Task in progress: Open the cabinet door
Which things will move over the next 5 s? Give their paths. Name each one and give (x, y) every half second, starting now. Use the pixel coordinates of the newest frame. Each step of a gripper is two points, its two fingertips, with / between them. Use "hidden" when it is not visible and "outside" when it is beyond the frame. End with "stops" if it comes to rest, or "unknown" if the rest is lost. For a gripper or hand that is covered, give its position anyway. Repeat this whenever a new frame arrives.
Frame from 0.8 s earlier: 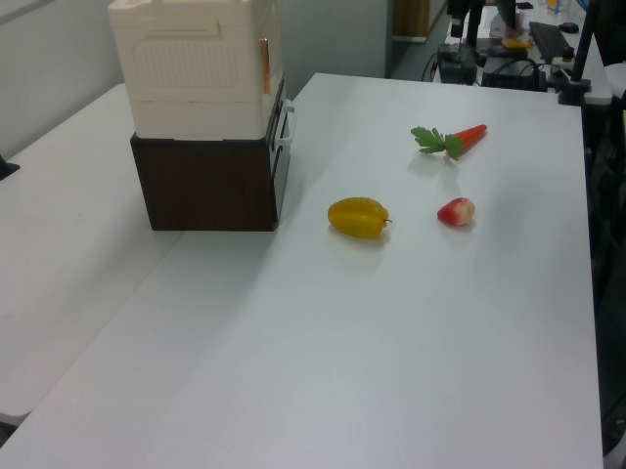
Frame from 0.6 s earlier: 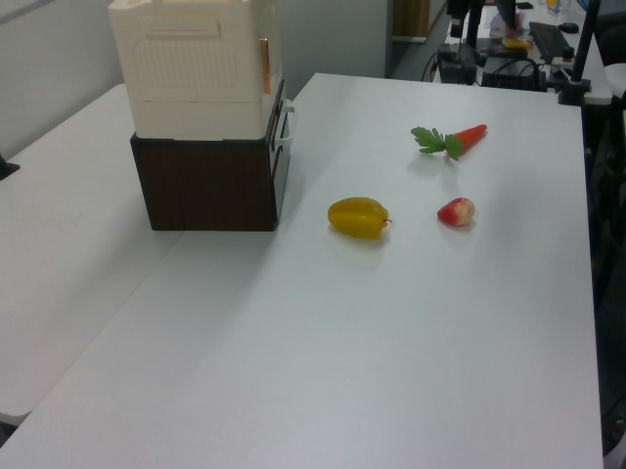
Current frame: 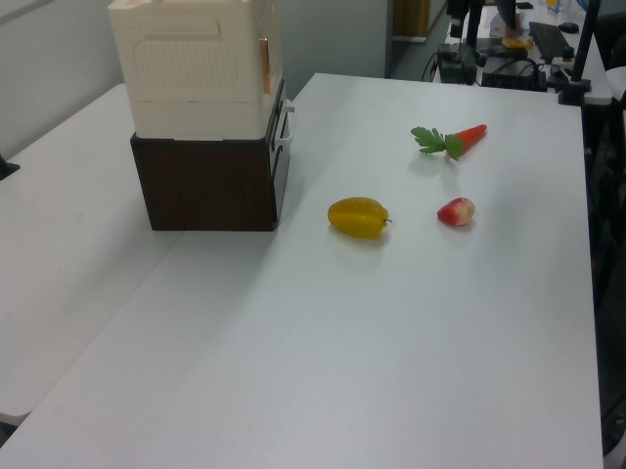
gripper: (476, 25)/(458, 38) (476, 25)/(458, 38) (475, 25)/(459, 38) (474, 26)/(460, 36) (435, 34)/(421, 43) (361, 43)/(346, 53) (308, 62)/(290, 75) (280, 74)/(260, 83) (265, 70)/(253, 76) (261, 70)/(257, 72) (267, 74)/(262, 76)

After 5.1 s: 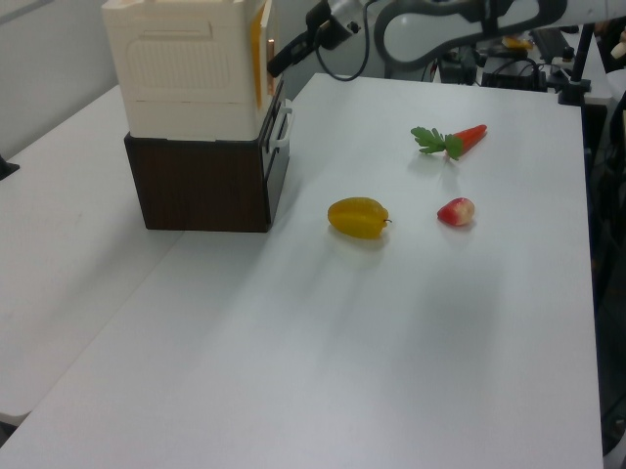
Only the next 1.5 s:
cream cabinet door with copper handle: (273, 44) (301, 42) (314, 40) (318, 38)
gripper: (273, 73)/(269, 75) (324, 70)/(320, 73) (403, 63)/(389, 69) (462, 56)/(443, 71)

